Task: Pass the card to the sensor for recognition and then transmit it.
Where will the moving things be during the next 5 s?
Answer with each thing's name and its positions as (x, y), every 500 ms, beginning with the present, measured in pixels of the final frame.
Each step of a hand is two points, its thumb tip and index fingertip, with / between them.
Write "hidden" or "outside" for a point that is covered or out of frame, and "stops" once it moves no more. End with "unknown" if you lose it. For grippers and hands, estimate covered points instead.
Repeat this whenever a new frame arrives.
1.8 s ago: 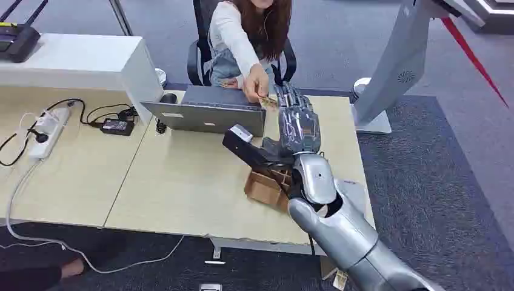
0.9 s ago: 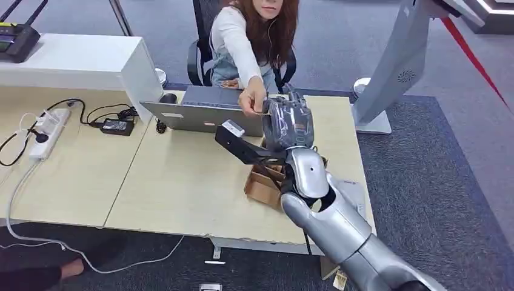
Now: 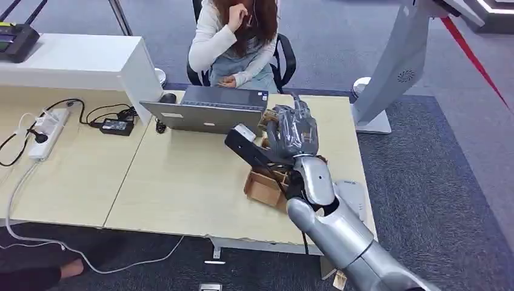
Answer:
gold printed card: (270, 119) (308, 143) (362, 196) (377, 217) (373, 223) (350, 211) (334, 200) (334, 200) (348, 198) (355, 197) (362, 197)
gray robot hand: (271, 122)/(275, 110) (309, 145)/(317, 134) (363, 199)/(372, 194) (383, 223)/(392, 214) (384, 232)/(391, 218) (359, 219)/(366, 205) (337, 205)/(349, 193) (336, 203)/(348, 193) (346, 200)/(356, 191) (354, 199)/(364, 190) (362, 198)/(372, 189)
human hand on the left: (243, 15)/(247, 10) (216, 2)/(218, 0) outside outside outside outside (209, 11)/(204, 3) (206, 36)/(203, 39) (221, 73)/(218, 77) (223, 72)/(220, 78) (225, 70)/(222, 78)

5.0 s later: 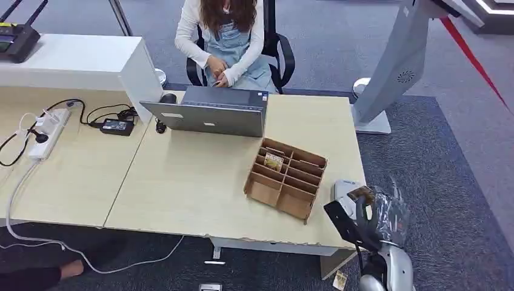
gold printed card: (362, 197) (357, 197) (351, 200) (345, 204) (333, 176) (317, 112) (254, 64) (205, 54) (182, 73) (192, 81) (200, 82)
gray robot hand: (362, 198)/(372, 189) (356, 199)/(366, 189) (350, 203)/(358, 193) (344, 207)/(350, 196) (335, 179)/(341, 168) (318, 115)/(329, 100) (256, 68)/(262, 46) (208, 58)/(213, 34) (184, 77)/(188, 55) (193, 88)/(196, 68) (204, 96)/(210, 67)
human hand on the left: (225, 70)/(222, 78) (224, 71)/(221, 78) (225, 71)/(222, 78) (225, 71)/(222, 78) (226, 71)/(222, 78) (231, 59)/(235, 63) (235, 47)/(234, 56) outside (176, 87)/(170, 99) (188, 85)/(186, 97) (196, 82)/(200, 90)
human hand on the right: (218, 80)/(214, 84) (215, 81)/(213, 85) (216, 81)/(213, 85) (216, 81)/(214, 85) (217, 82)/(214, 86) (216, 82)/(214, 86) (228, 83)/(225, 87) outside outside outside outside

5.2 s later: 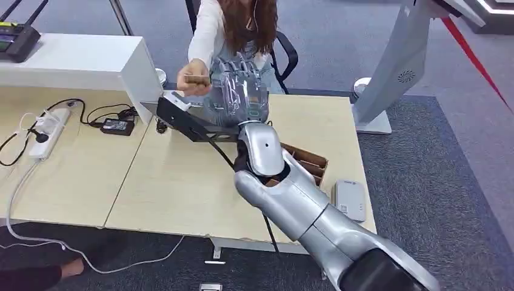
gold printed card: (198, 80) (218, 69) hidden hidden hidden hidden hidden hidden hidden hidden hidden
gray robot hand: (206, 101)/(215, 60) (217, 105)/(214, 49) (267, 154)/(277, 76) (286, 165)/(301, 90) (300, 172)/(318, 103) (293, 170)/(308, 106) (286, 167)/(298, 109) (283, 163)/(293, 111) (279, 159)/(287, 113) (285, 153)/(287, 128) (292, 154)/(293, 142)
human hand on the left: (194, 80)/(202, 84) (218, 68)/(217, 73) (214, 81)/(211, 87) (216, 82)/(214, 87) stops

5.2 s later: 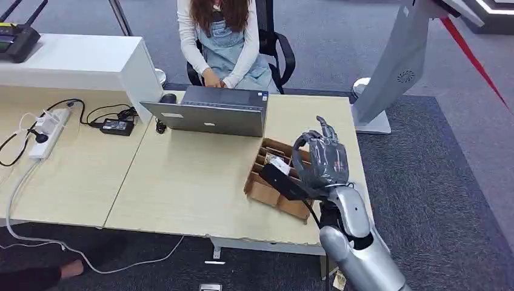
gray robot hand: (295, 154)/(296, 147) (293, 161)/(297, 141) (291, 167)/(298, 134) (289, 173)/(300, 128) (291, 169)/(293, 145) (290, 169)/(293, 147) (292, 171)/(294, 150) (294, 174)/(296, 154) (296, 177)/(299, 156) (299, 178)/(301, 155) (301, 173)/(303, 157)

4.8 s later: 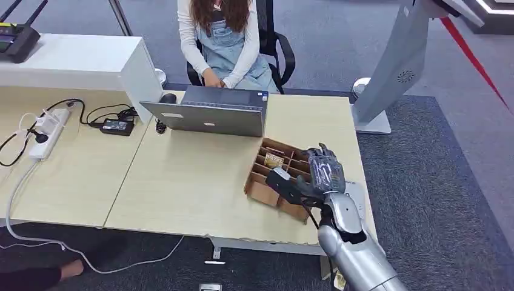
brown divided organizer tray: (285, 179) (285, 179) (284, 181) (284, 181) (284, 181) (284, 181) (285, 182) (284, 186) (283, 191) stops
gray robot hand: (299, 177)/(302, 154) (304, 168)/(304, 162) (303, 168)/(304, 162) (302, 168)/(302, 162) (301, 173)/(302, 159) (299, 180)/(301, 152) (300, 175)/(302, 155) (302, 167)/(303, 161) (302, 167)/(301, 162) (300, 169)/(301, 155) (296, 173)/(301, 140)
human hand on the left: (219, 82)/(218, 87) (219, 82)/(218, 87) (219, 82)/(218, 87) (219, 82)/(218, 87) (219, 82)/(218, 87) (219, 82)/(218, 87) (219, 82)/(218, 87) (219, 82)/(218, 87) (219, 82)/(218, 87) (233, 86)/(233, 92) (267, 94)/(271, 104)

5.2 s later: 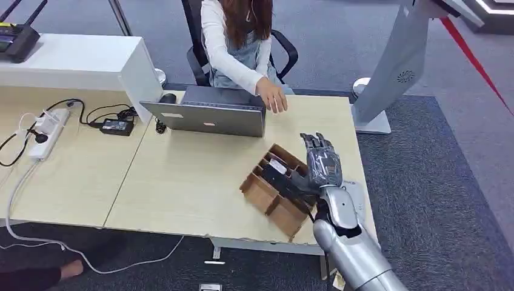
brown divided organizer tray: (283, 191) (283, 191) (282, 185) (281, 178) stops
yellow picture card: hidden (276, 172) (273, 167) (269, 162) stops
gray robot hand: (294, 174)/(301, 134) (306, 162)/(321, 113) (307, 162)/(321, 113) (307, 163)/(320, 112) (301, 166)/(312, 114) (292, 170)/(300, 119) (287, 168)/(289, 132) (284, 169)/(285, 141) (283, 175)/(287, 143) (283, 178)/(287, 142) (284, 179)/(286, 138)
human hand on the left: (280, 98)/(286, 109) (287, 141)/(291, 149) (290, 147)/(295, 155) (294, 152)/(300, 160) (292, 119)/(300, 122) (258, 71)/(263, 74) (240, 63)/(240, 71) stops

